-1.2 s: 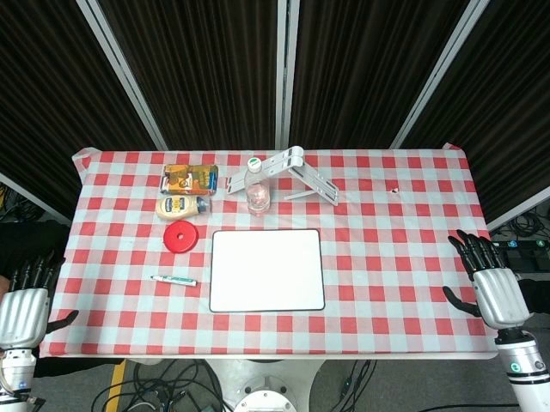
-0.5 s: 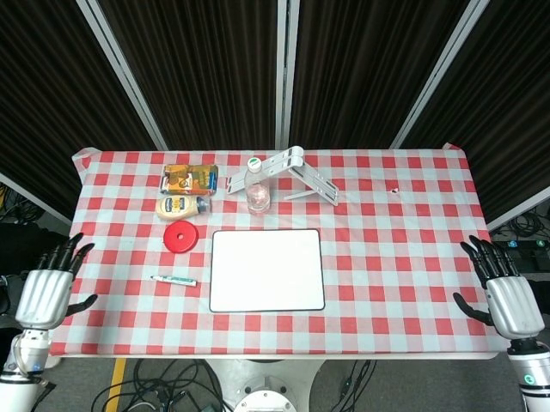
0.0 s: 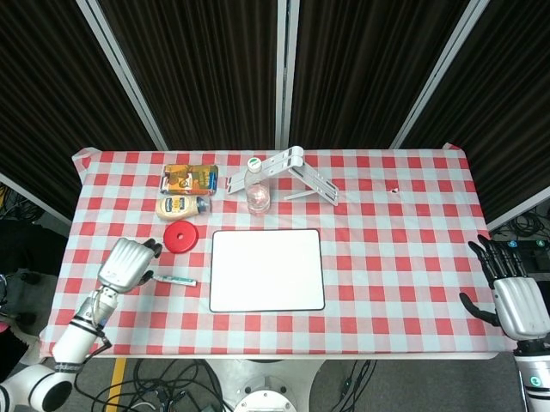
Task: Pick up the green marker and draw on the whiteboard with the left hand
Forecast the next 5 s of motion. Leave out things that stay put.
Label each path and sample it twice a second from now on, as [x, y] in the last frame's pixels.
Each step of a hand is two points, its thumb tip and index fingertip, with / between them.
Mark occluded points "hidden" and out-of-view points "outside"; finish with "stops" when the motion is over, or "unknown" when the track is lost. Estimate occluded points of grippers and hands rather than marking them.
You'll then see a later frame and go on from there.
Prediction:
green and white marker: [174, 280] [174, 280] [174, 280] [174, 280] [174, 280] [179, 274] [202, 264] [238, 256] [250, 261] [248, 264] [270, 266]
left robot hand: [152, 273]/[161, 246] [173, 278]/[181, 257] [190, 281]/[195, 262] [193, 281]/[196, 265] [192, 279]/[195, 267] [193, 274]/[195, 261] [211, 264]/[213, 251] [247, 256]/[247, 245] [261, 261]/[261, 250] [259, 265]/[259, 254] [281, 267]/[283, 256]

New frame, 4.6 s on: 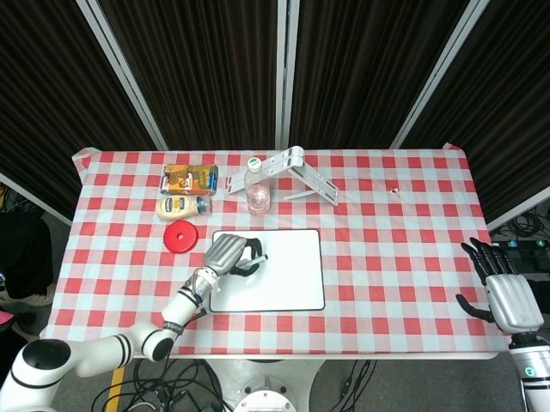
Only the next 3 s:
green and white marker: [247, 264] [276, 267] [259, 257] [259, 273] [240, 273] [190, 266] [171, 266]
left robot hand: [259, 265]/[259, 254] [287, 268]/[289, 257] [271, 257]/[272, 247] [271, 273]/[272, 262] [251, 274]/[253, 263] [203, 269]/[207, 255] [151, 272]/[150, 234]
right robot hand: [456, 295]/[462, 244] [467, 296]/[473, 244] [464, 295]/[470, 244] [463, 295]/[469, 243] [461, 294]/[467, 242] [459, 294]/[464, 243] [466, 294]/[473, 243]

